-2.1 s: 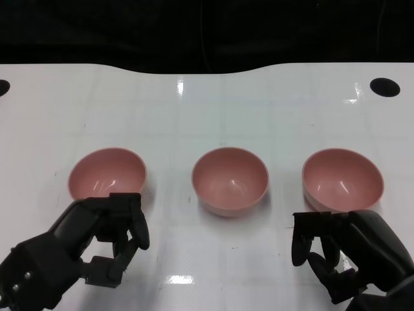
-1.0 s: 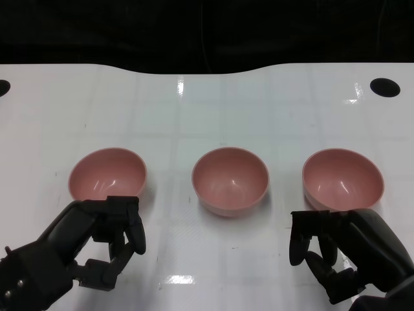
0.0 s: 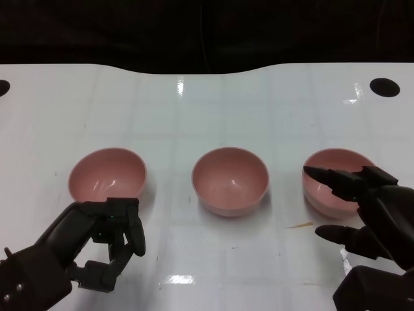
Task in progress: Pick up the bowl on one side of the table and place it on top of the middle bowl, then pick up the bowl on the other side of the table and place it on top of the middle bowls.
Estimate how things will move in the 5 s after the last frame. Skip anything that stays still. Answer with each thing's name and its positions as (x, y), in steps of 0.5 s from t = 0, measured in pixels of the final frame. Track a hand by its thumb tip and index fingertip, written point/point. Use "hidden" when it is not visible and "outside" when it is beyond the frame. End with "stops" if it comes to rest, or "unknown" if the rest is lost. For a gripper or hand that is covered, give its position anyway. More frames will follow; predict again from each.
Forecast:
pink bowl: (342, 183) (342, 183) (342, 183) (347, 181) (337, 166) (327, 151) (306, 138) (251, 139) (232, 151) (226, 171) (225, 180)
left robot hand: (133, 246)/(141, 255) (134, 247)/(143, 257) (133, 248)/(142, 257) (133, 248)/(142, 257) (134, 248)/(144, 257) (136, 247)/(146, 258) (137, 247)/(147, 258) (139, 246)/(150, 258) (140, 246)/(152, 259) (143, 244)/(155, 257) (143, 244)/(156, 258)
right robot hand: (315, 231)/(303, 168) (324, 227)/(316, 157) (324, 231)/(314, 165) (330, 229)/(322, 173) (321, 212)/(315, 164) (312, 194)/(308, 156) (295, 180)/(291, 148) (251, 181)/(242, 149) (234, 194)/(223, 165) (232, 207)/(215, 171) (238, 210)/(212, 167)

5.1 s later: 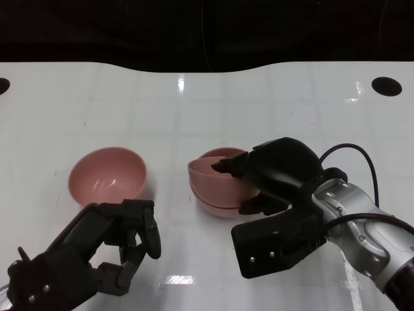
left robot hand: (144, 244)/(157, 258) (143, 244)/(156, 258) (143, 245)/(156, 258) (143, 245)/(155, 259) (140, 242)/(150, 251) (138, 238)/(147, 242) (140, 231)/(152, 225) (138, 227)/(157, 187) (123, 224)/(143, 165) (117, 231)/(138, 175) (115, 227)/(134, 179)
right robot hand: (239, 211)/(212, 166) (237, 212)/(211, 162) (235, 214)/(211, 158) (234, 215)/(210, 154) (255, 223)/(233, 164) (276, 231)/(256, 183) (299, 242)/(280, 238) (316, 252)/(302, 266) stops

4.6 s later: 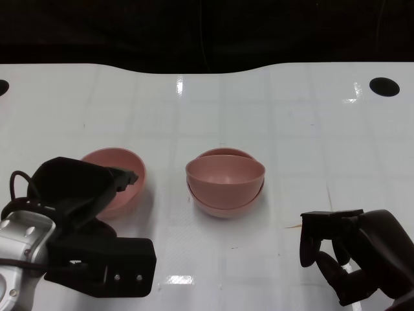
pink bowl: (107, 182) (106, 178) (105, 174) (111, 172) (134, 162) (153, 147) (167, 123) (192, 106) (208, 103) (220, 110) (225, 123)
left robot hand: (116, 233)/(137, 178) (115, 225)/(134, 179) (114, 218)/(130, 180) (112, 208)/(127, 180) (117, 189)/(131, 172) (124, 168)/(136, 162) (131, 146)/(140, 146) (154, 131)/(161, 131) (168, 127)/(180, 126) (179, 137)/(195, 136) (186, 152)/(202, 148)
right robot hand: (318, 254)/(305, 266) (317, 255)/(304, 267) (316, 255)/(303, 268) (315, 256)/(302, 269) (314, 257)/(302, 269) (314, 257)/(301, 269) (314, 257)/(301, 269) (314, 257)/(301, 269) (313, 257)/(300, 270) (310, 258)/(297, 270) (309, 258)/(295, 270)

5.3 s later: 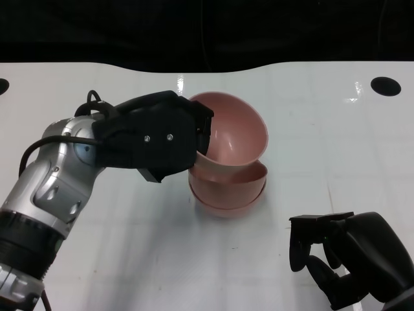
pink bowl: (228, 181) (228, 181) (226, 181) (231, 175) (235, 170) stops
pink bowl: (226, 133) (230, 146) (225, 166) (230, 165) (235, 160) stops
pink bowl: (228, 183) (228, 183) (226, 184) (231, 181) (235, 178) stops
left robot hand: (188, 160)/(204, 155) (195, 176)/(209, 170) (197, 190)/(216, 166) (200, 193)/(226, 172) (198, 202)/(229, 145) (194, 193)/(225, 126) (175, 198)/(205, 136) (154, 211)/(178, 172) (143, 222)/(163, 203) (135, 232)/(151, 232) (131, 238)/(144, 250)
right robot hand: (309, 258)/(295, 270) (309, 258)/(295, 270) (308, 258)/(295, 271) (308, 259)/(295, 271) (308, 259)/(295, 271) (308, 259)/(295, 271) (308, 259)/(295, 271) (308, 259)/(296, 271) (311, 259)/(298, 271) (314, 260)/(301, 271) (316, 260)/(303, 271)

